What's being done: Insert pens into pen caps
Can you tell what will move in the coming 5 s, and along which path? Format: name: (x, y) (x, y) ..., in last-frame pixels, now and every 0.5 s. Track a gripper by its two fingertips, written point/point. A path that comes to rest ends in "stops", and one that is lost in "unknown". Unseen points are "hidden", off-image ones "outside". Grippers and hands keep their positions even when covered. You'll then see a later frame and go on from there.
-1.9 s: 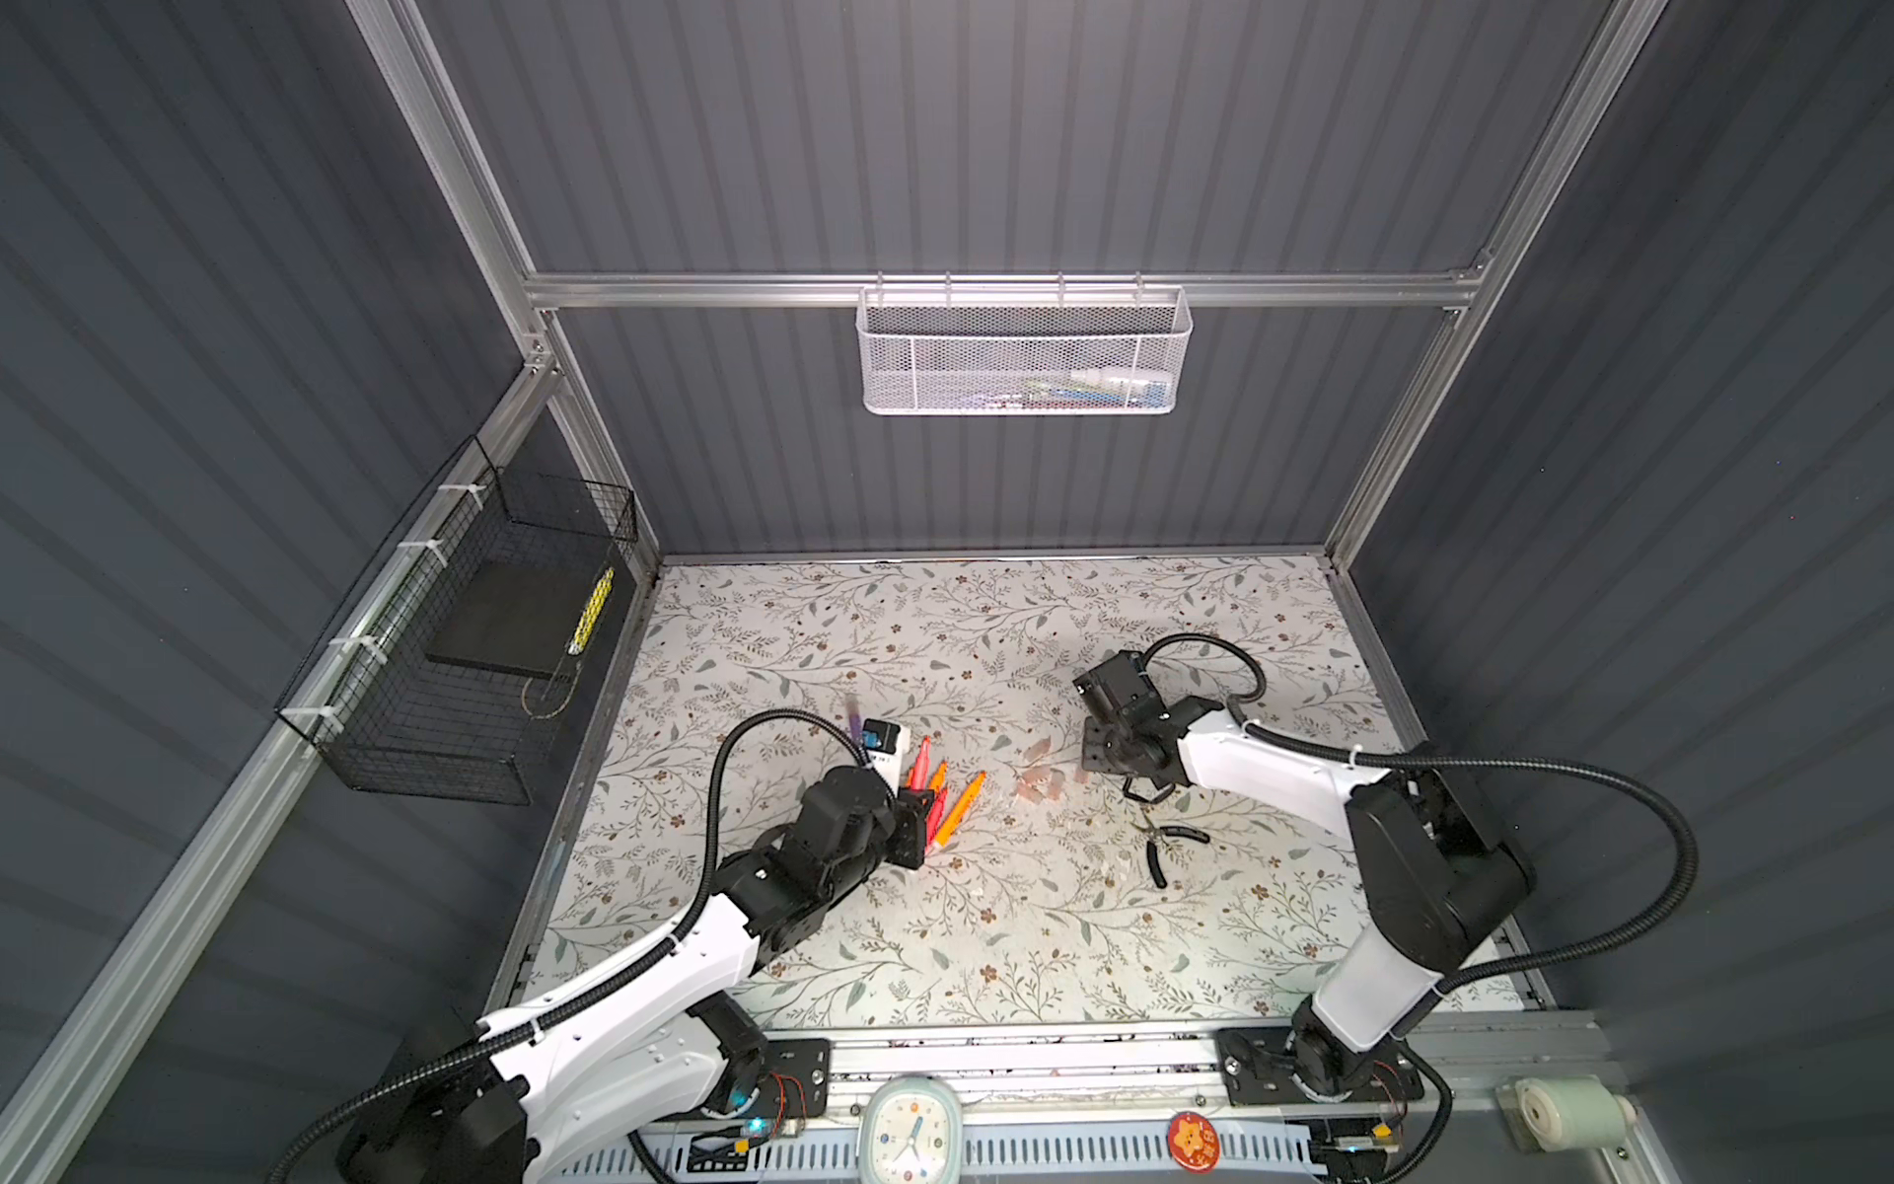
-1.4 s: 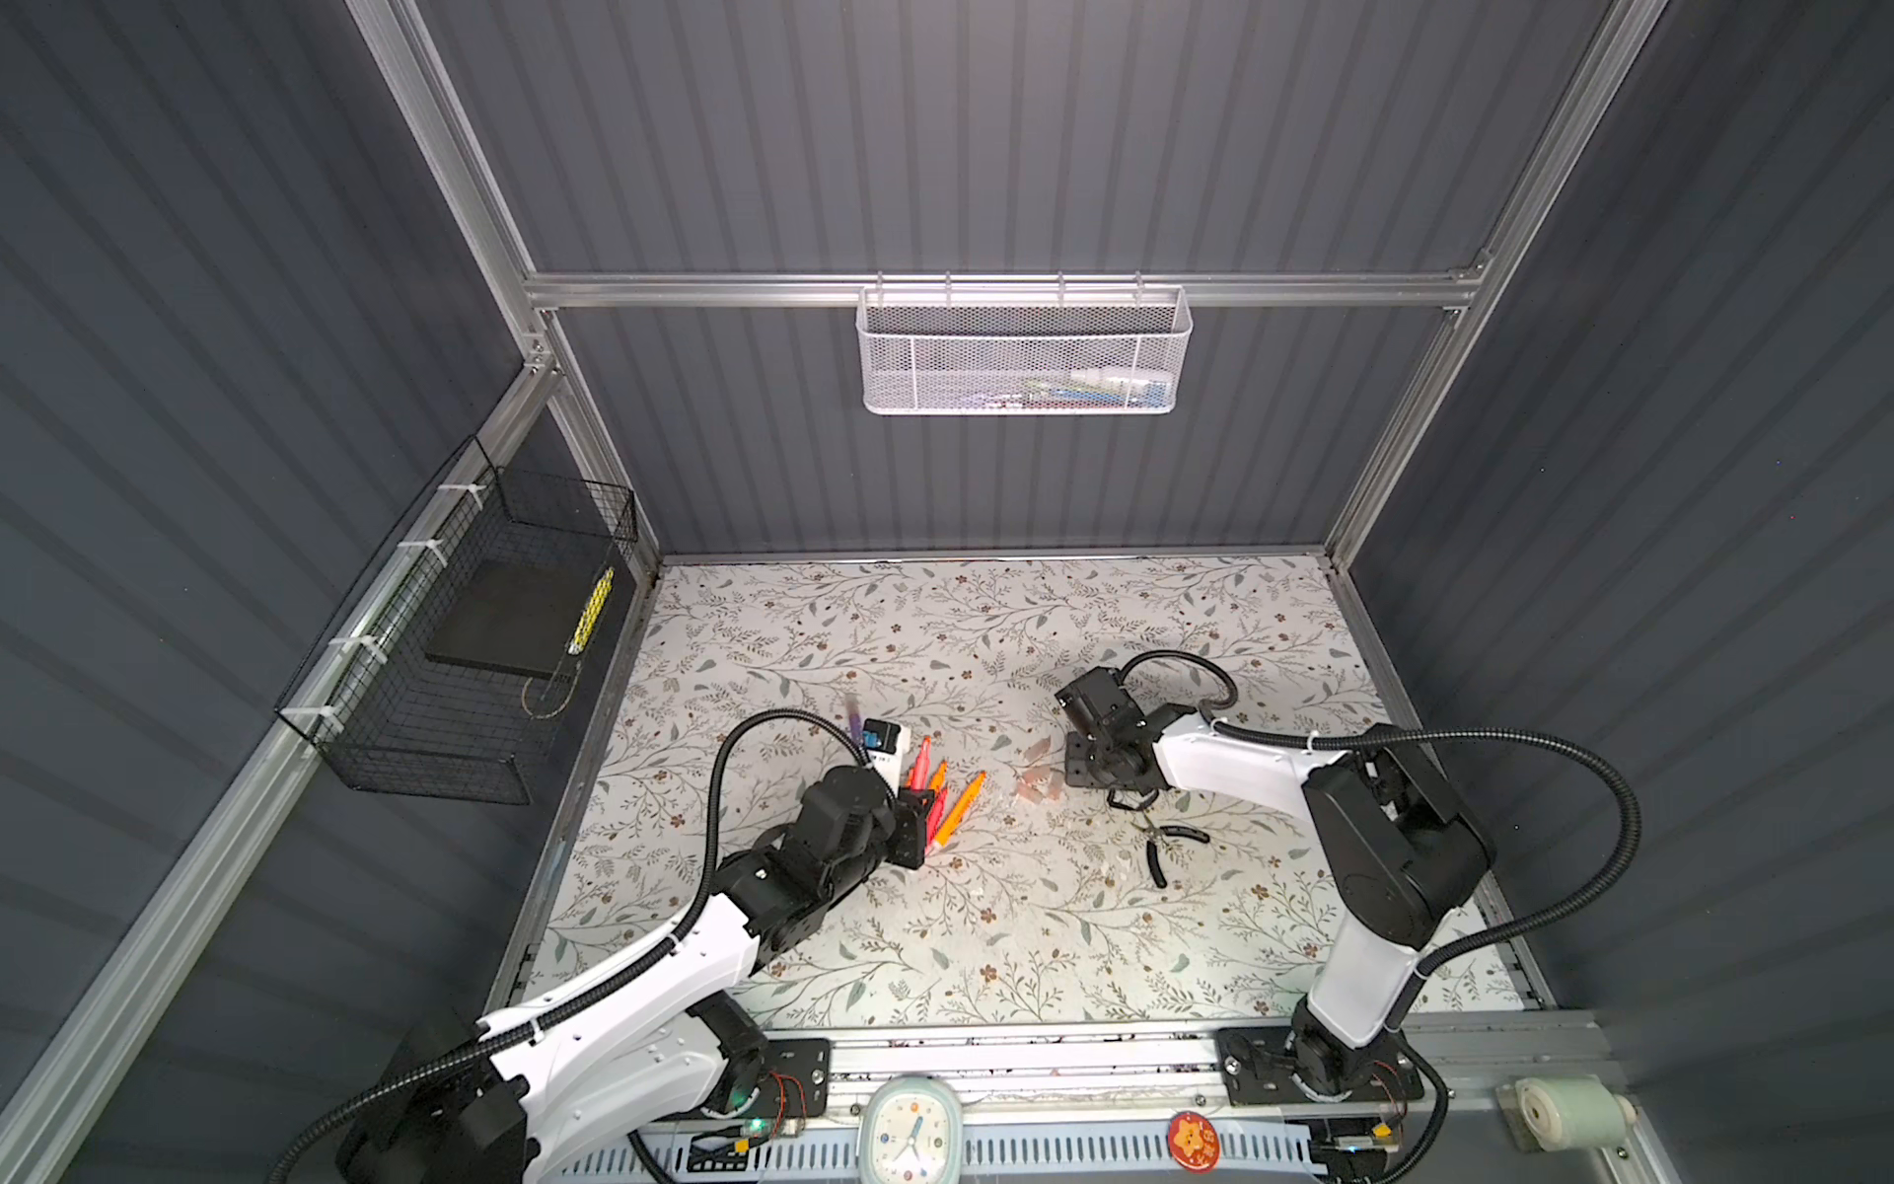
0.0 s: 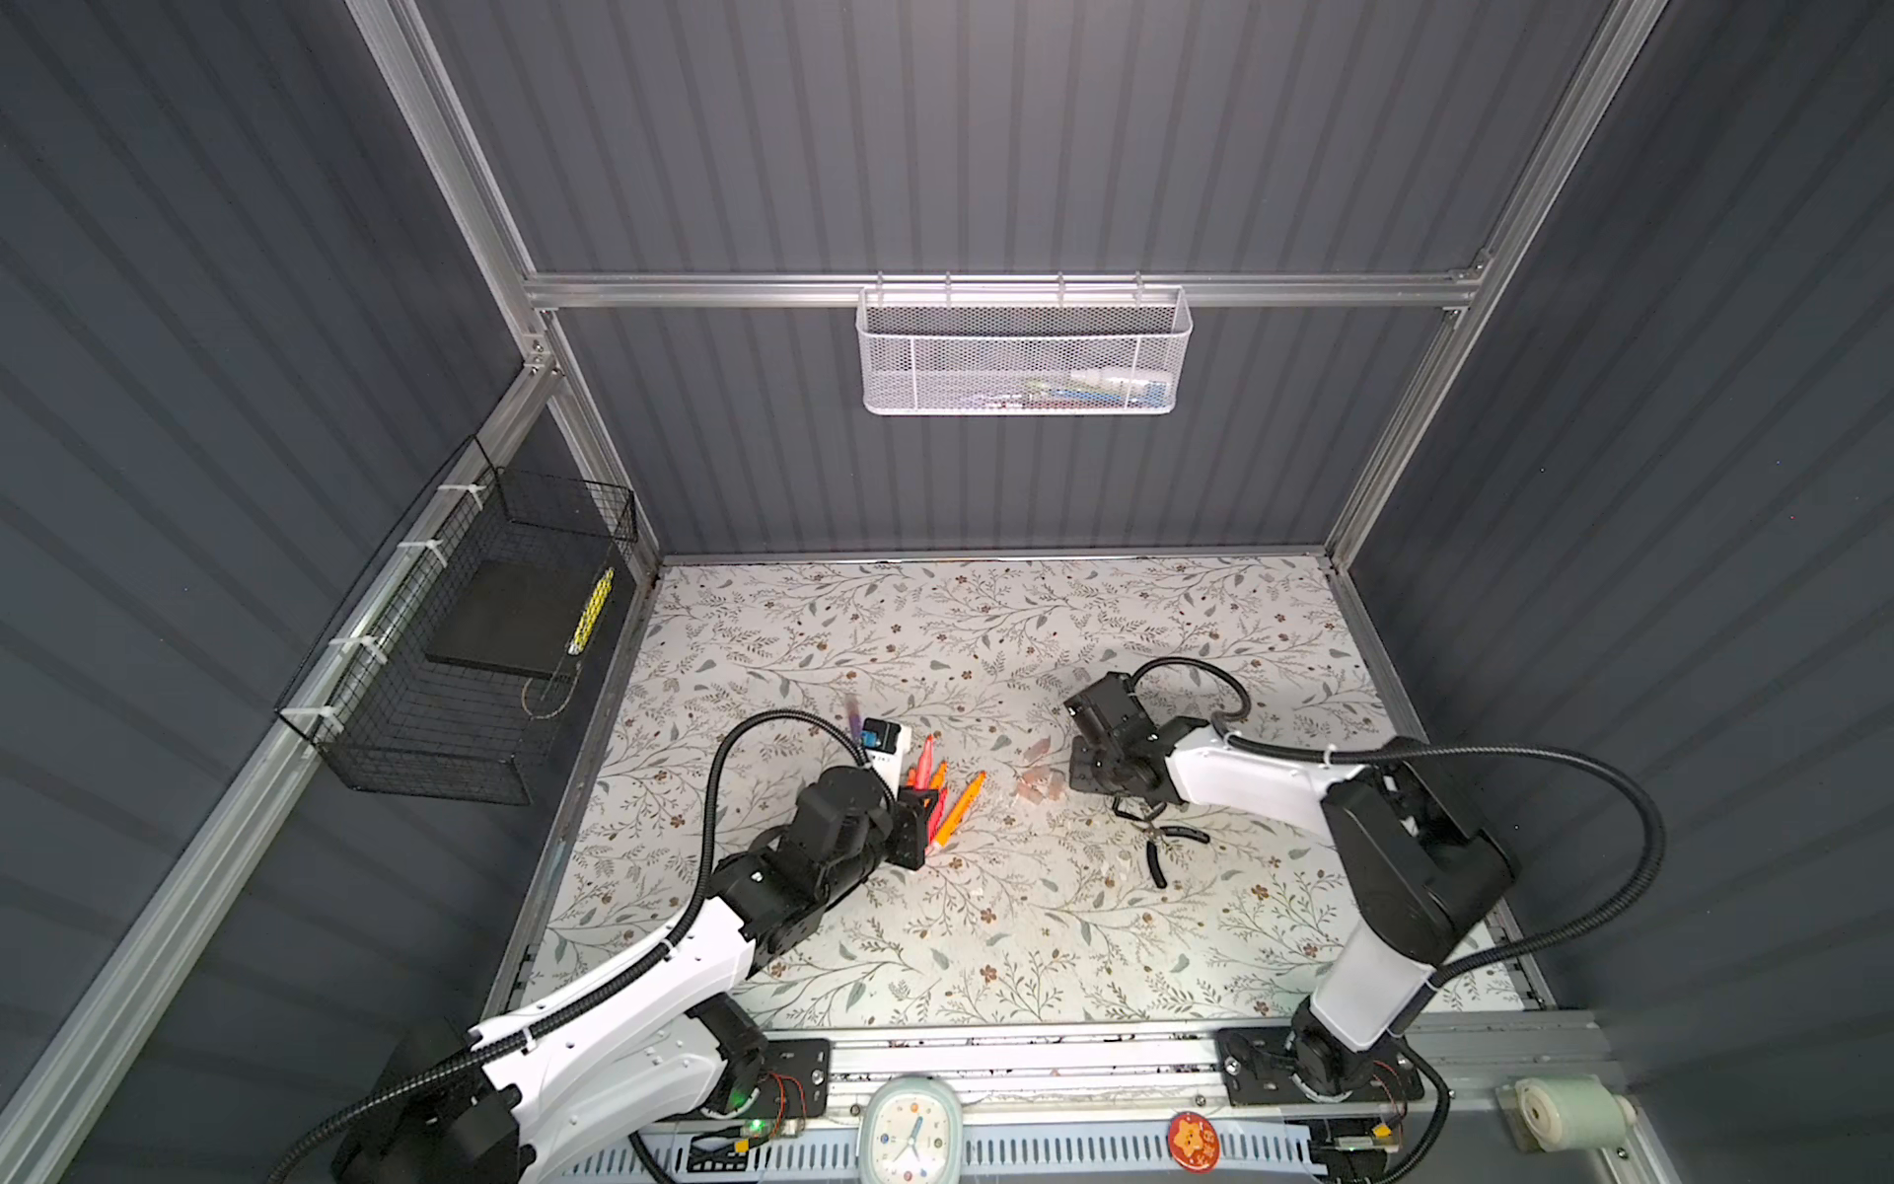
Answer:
pink pen: (920, 776) (954, 781) (972, 786) stops
translucent pink pen cap: hidden (1098, 731) (1070, 719) (1040, 713) (1022, 717) (1004, 721) (994, 725) stops
left gripper: (912, 790)/(932, 793) (945, 794)/(968, 800) (965, 798)/(987, 806) stops
right gripper: (1071, 781)/(1074, 770) (1094, 744)/(1100, 736) (1065, 716)/(1073, 710) (1034, 709)/(1042, 703) (1016, 712)/(1024, 706) (998, 715)/(1005, 709) stops

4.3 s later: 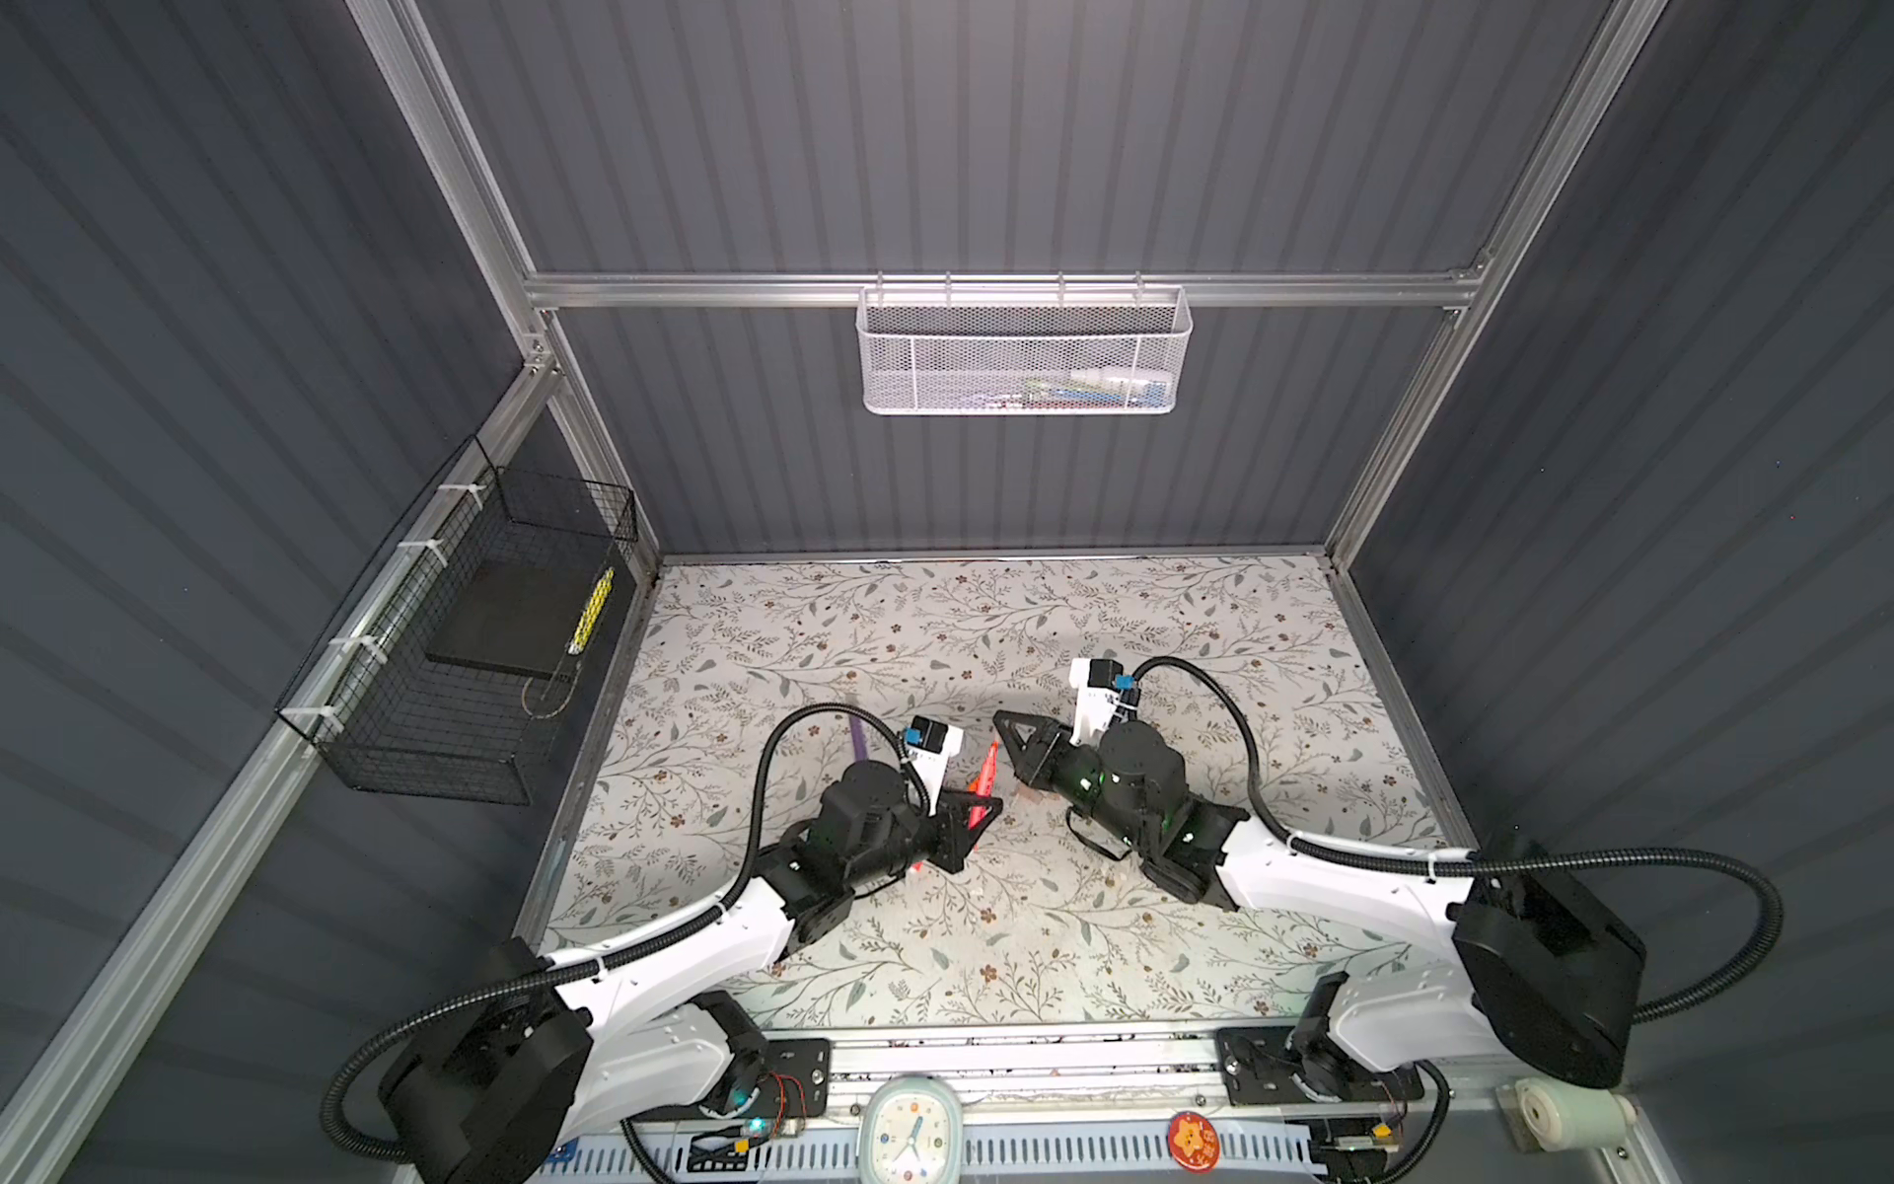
pink pen: (983, 784) (980, 781) (978, 778) (974, 775) (954, 745) (926, 676) (938, 697) (985, 786) (986, 790) (990, 786) (994, 776)
translucent pink pen cap: (997, 725) (994, 729) (991, 734) (986, 736) (965, 705) (929, 633) (943, 655) (1000, 745) (997, 752) hidden hidden
left gripper: (977, 793)/(1000, 802) (973, 790)/(997, 799) (970, 787)/(994, 796) (965, 784)/(989, 793) (948, 755)/(973, 765) (922, 689)/(948, 694) (935, 709)/(961, 716) (980, 799)/(1004, 808) (983, 799)/(1007, 808) (986, 795)/(1010, 804) (988, 784)/(1012, 793)
right gripper: (991, 719)/(1000, 710) (989, 722)/(998, 715) (987, 726)/(996, 719) (983, 728)/(992, 722) (969, 756)/(978, 748) (951, 827)/(960, 818) (983, 821)/(996, 809) (1012, 750)/(1044, 738) (983, 741)/(1014, 730) (981, 732)/(1002, 721) (991, 719)/(1006, 710)

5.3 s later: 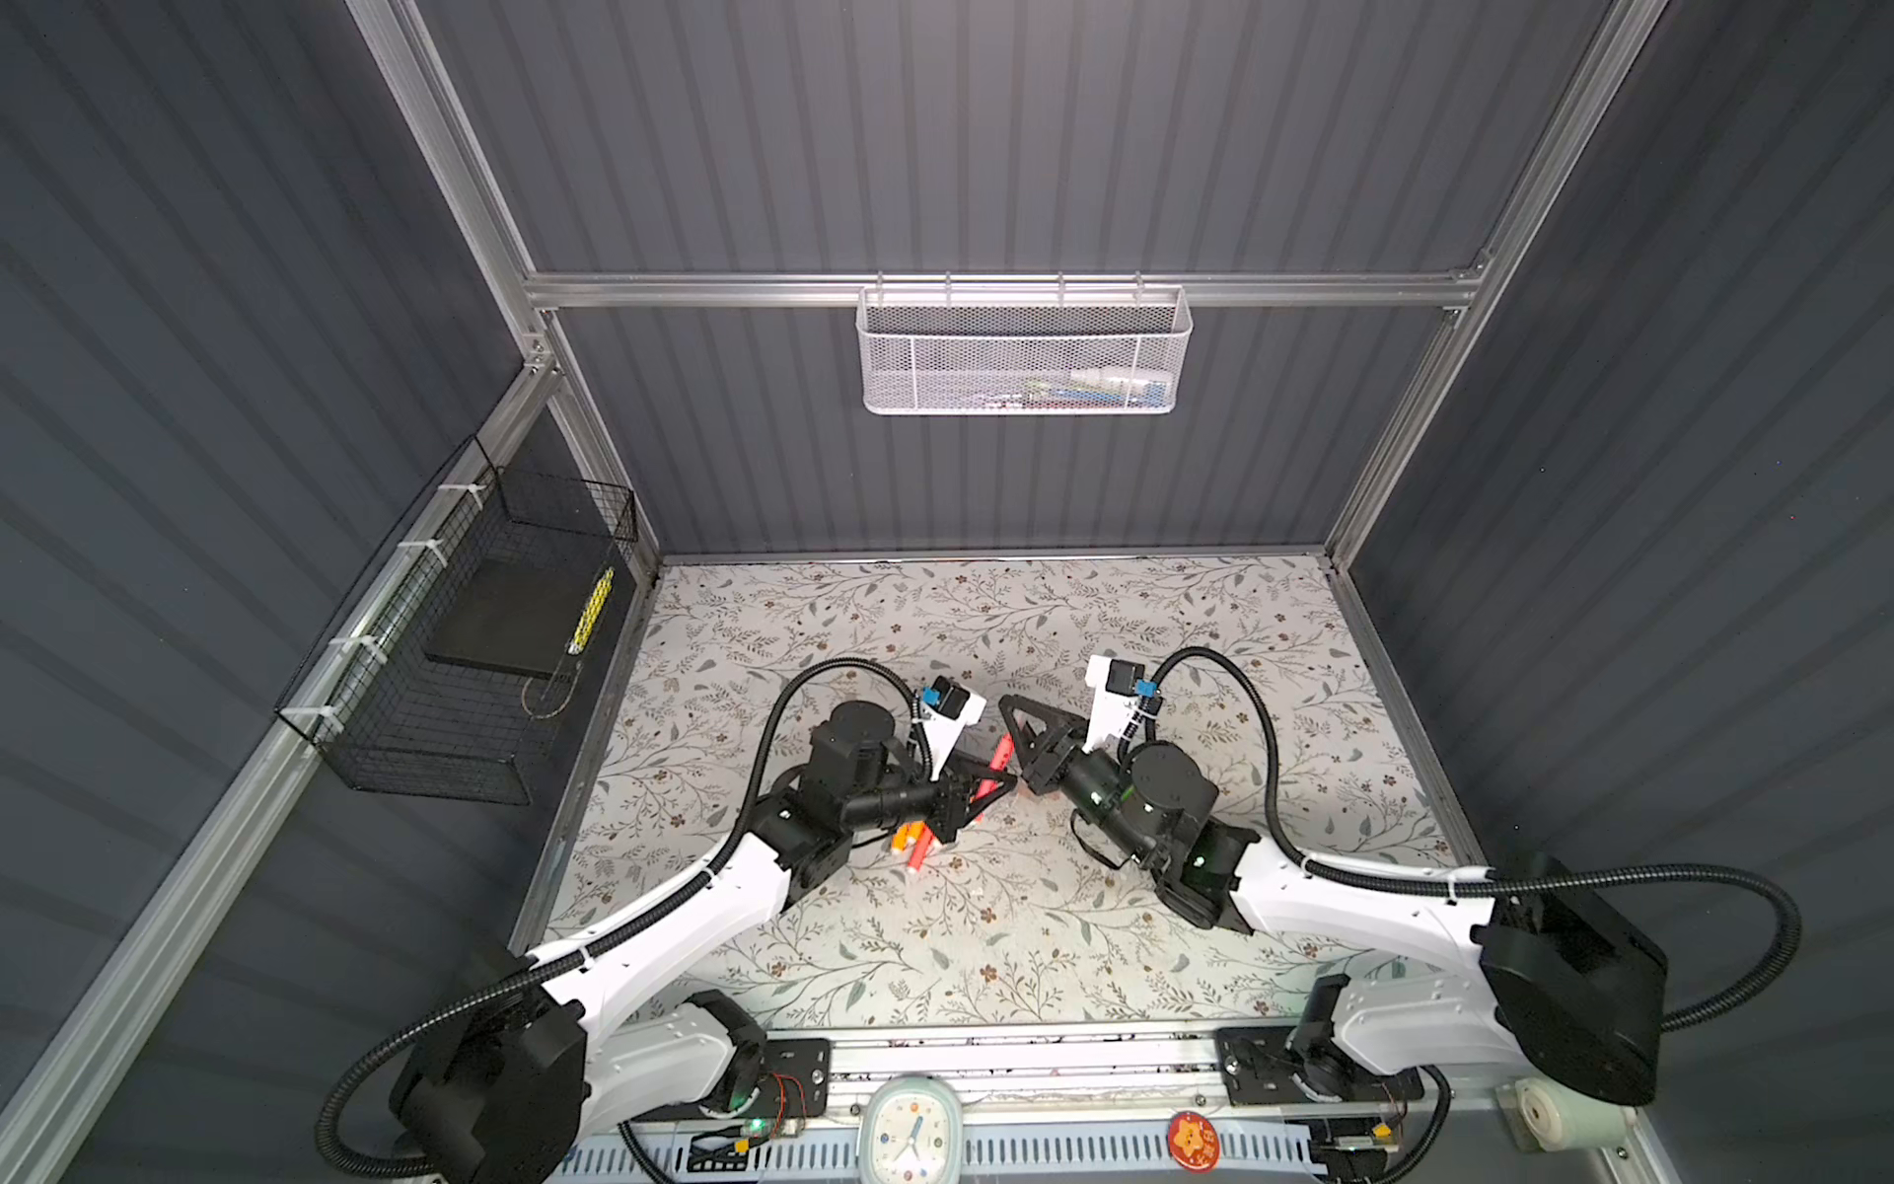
pink pen: (997, 764) (948, 750) (898, 737) hidden hidden (813, 788) stops
translucent pink pen cap: (1009, 731) (955, 719) (902, 707) hidden hidden hidden hidden (793, 755) stops
left gripper: (991, 770)/(1015, 778) (940, 760)/(963, 766) (889, 751)/(910, 754) (845, 764)/(864, 768) (809, 779)/(830, 785) (807, 774)/(843, 780) (865, 780)/(904, 787) (948, 806)/(976, 814) stops
right gripper: (997, 704)/(1012, 696) (1001, 733)/(1027, 725) (1005, 761)/(1042, 755) (1040, 774)/(1071, 768) (1057, 788)/(1083, 780) (987, 832)/(1020, 813) (997, 839)/(1023, 821) (1054, 795)/(1074, 787) (1063, 793)/(1082, 786) stops

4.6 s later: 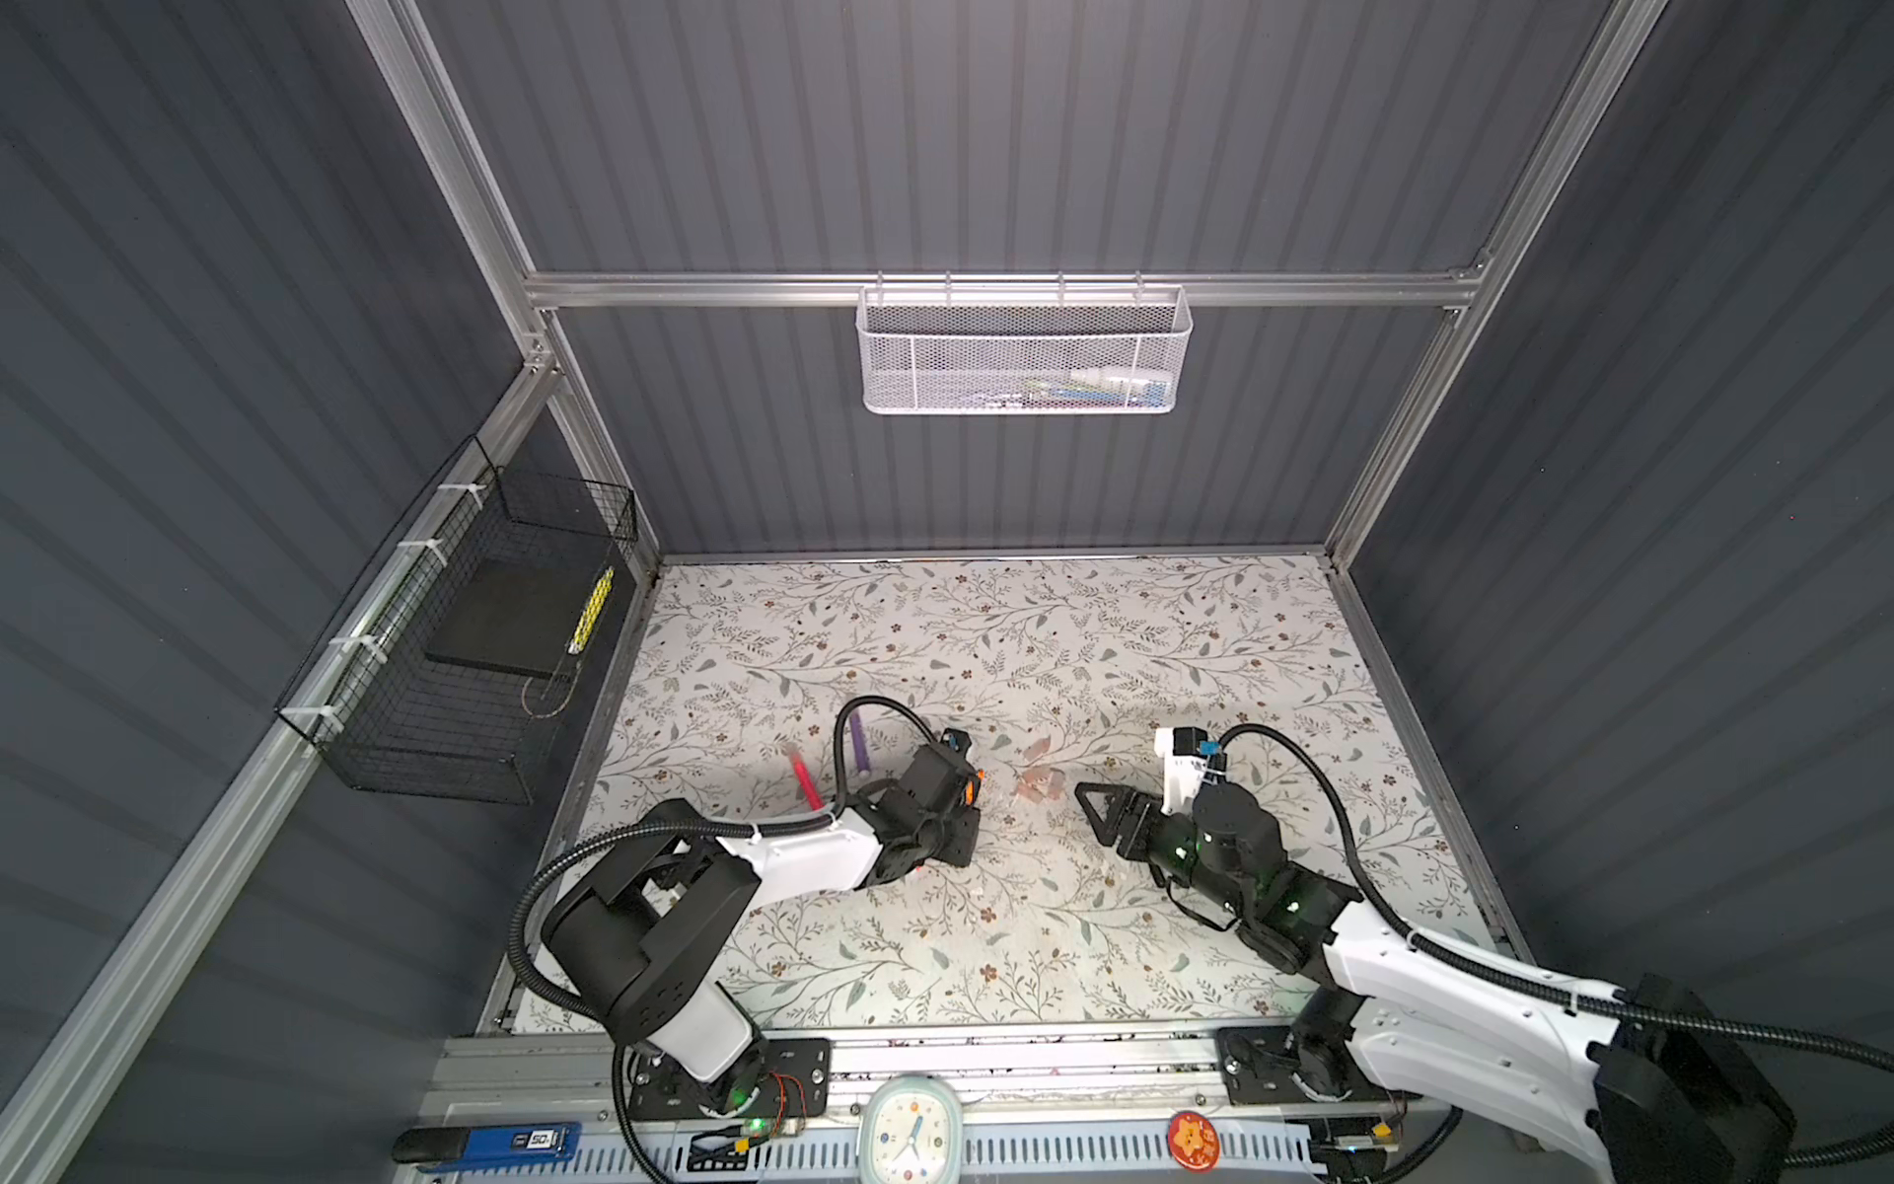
orange pen: (962, 805) (972, 789) (983, 773) (992, 763) (996, 773) (1002, 775) (994, 776) (989, 773) (990, 773) (986, 767) (969, 773)
right gripper: (1074, 790)/(1092, 784) (1074, 795)/(1095, 788) (1074, 799)/(1098, 791) (1063, 802)/(1090, 793) (1012, 795)/(1041, 786) (982, 771)/(1010, 765) (977, 760)/(1001, 754) (972, 762)/(996, 757) (971, 762)/(992, 758) (965, 761)/(986, 756) (1003, 765)/(1022, 758)

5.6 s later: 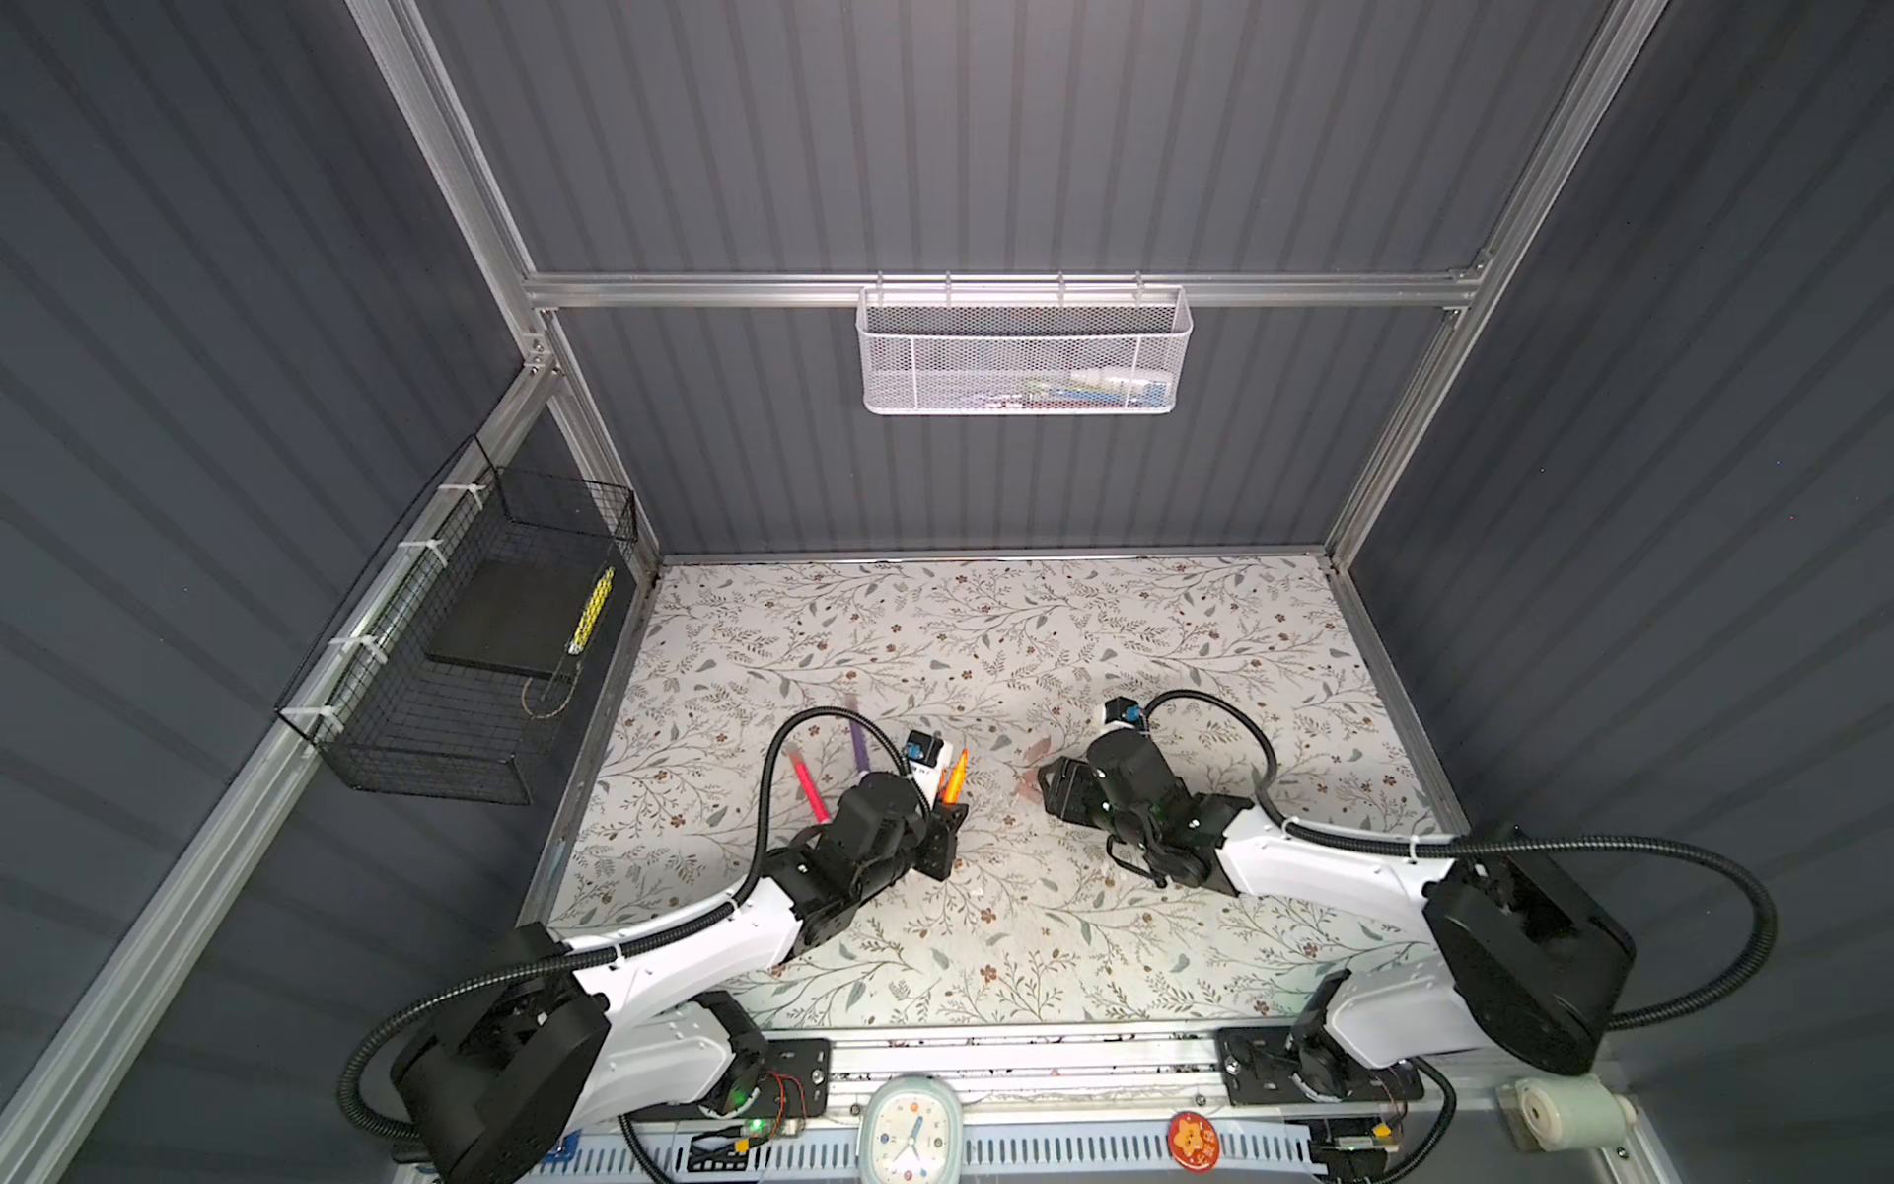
translucent orange pen cap: hidden hidden hidden hidden hidden (1125, 749) (1108, 720) (1071, 709) (1047, 710) (1027, 715) (1006, 721)
left gripper: (944, 802)/(965, 808) (950, 808)/(971, 814) (956, 808)/(977, 814) (953, 805)/(977, 811) (955, 805)/(978, 811) (968, 808)/(992, 814) stops
right gripper: (1039, 776)/(1054, 761) (1045, 793)/(1051, 770) (1045, 793)/(1048, 773) (1047, 791)/(1050, 779) (1068, 791)/(1072, 780) (1113, 756)/(1118, 747) (1103, 718)/(1111, 712) (1065, 706)/(1074, 700) (1041, 707)/(1050, 701) (1021, 712)/(1029, 706) (1000, 718)/(1009, 712)

